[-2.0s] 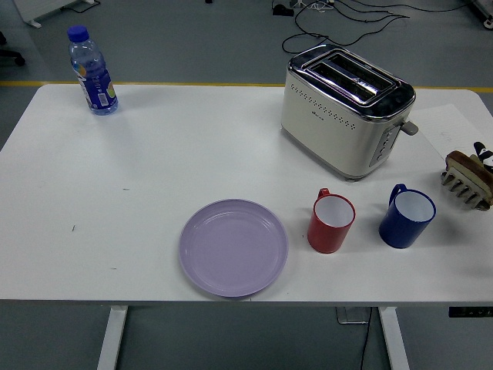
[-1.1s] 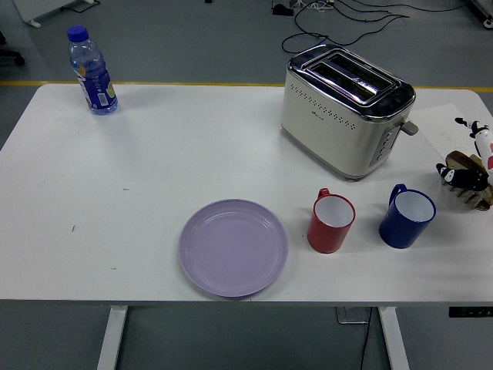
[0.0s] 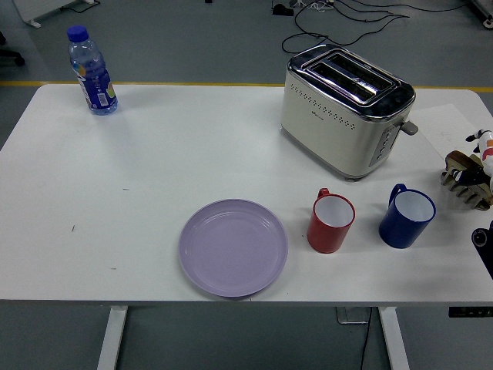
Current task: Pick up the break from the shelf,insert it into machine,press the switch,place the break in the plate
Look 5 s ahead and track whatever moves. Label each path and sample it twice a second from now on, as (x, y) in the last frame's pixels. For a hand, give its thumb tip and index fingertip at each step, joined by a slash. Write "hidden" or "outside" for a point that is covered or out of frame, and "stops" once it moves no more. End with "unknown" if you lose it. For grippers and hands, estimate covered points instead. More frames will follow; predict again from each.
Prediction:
slice of bread: (468, 179) (468, 179) (470, 170) (476, 146) (491, 90) (476, 29) (423, 22) (388, 29) (366, 34) (357, 39) (358, 45)
five-fingered robot hand: (453, 171)/(467, 140) (459, 172)/(465, 155) (468, 160)/(475, 144) (483, 131)/(489, 115) (491, 71)/(491, 57) (484, 9)/(486, 0) (441, 1)/(449, 0) (404, 3)/(413, 0) (378, 8)/(388, 0) (366, 14)/(376, 2) (366, 22)/(374, 7)

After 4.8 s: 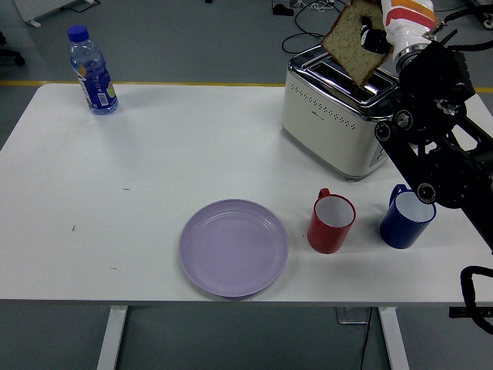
slice of bread: (357, 42) (359, 50) (355, 55) (351, 65) (346, 76) (341, 82) stops
five-fingered robot hand: (366, 18)/(374, 4) (366, 27)/(373, 11) (362, 33)/(367, 17) (357, 45)/(361, 27) (349, 55)/(353, 25) (342, 54)/(350, 9) (364, 33)/(381, 2) (427, 36)/(440, 18) (462, 92)/(460, 64) (442, 125)/(434, 108) (428, 134)/(417, 124)

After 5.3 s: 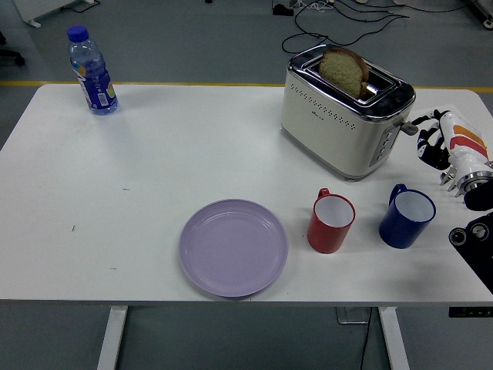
slice of bread: (341, 81) (341, 83) (339, 92) (339, 92) (340, 82) stops
gray toaster lever: (409, 128) (408, 130) (404, 139) (403, 139) (408, 129) (408, 129) (408, 129) hidden hidden hidden hidden
five-fingered robot hand: (423, 132)/(411, 123) (420, 137)/(409, 129) (417, 145)/(406, 137) (424, 142)/(413, 135) (447, 112)/(441, 98) (413, 84)/(431, 44) (360, 63)/(385, 17) (335, 64)/(352, 22) (339, 64)/(351, 29) (343, 62)/(354, 33) (340, 63)/(348, 38)

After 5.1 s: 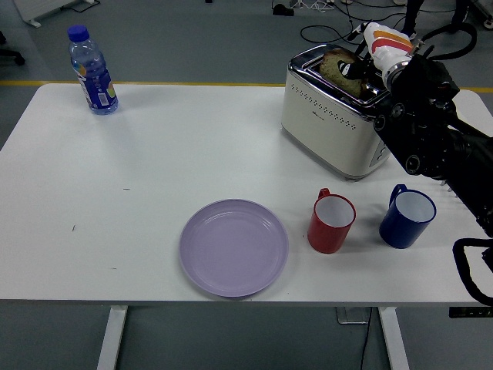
slice of bread: (340, 82) (340, 82) (339, 82) (332, 71) (322, 45) (307, 31) (276, 96) (242, 180) (221, 231) (216, 238) (218, 236)
five-fingered robot hand: (340, 63)/(347, 39) (343, 65)/(349, 49) (339, 65)/(344, 51) (330, 48)/(331, 36) (319, 19)/(321, 12) (320, 0)/(322, 0) (293, 61)/(294, 54) (255, 146)/(255, 134) (231, 197)/(230, 184) (224, 206)/(223, 193) (222, 205)/(219, 193)

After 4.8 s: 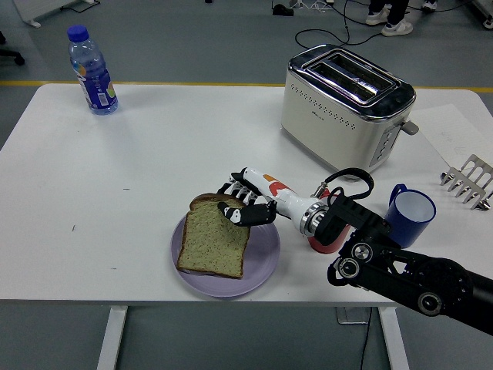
slice of bread: (215, 236) (221, 236) (225, 239) stops
purple plate: (226, 248) (231, 252) (236, 254) stops
five-fingered robot hand: (220, 205)/(218, 193) (224, 205)/(219, 192) (222, 209)/(214, 190) (213, 192)/(206, 166) (216, 95)/(213, 66) (303, 23)/(307, 0) (413, 34)/(416, 15) (465, 51)/(469, 38) outside outside outside

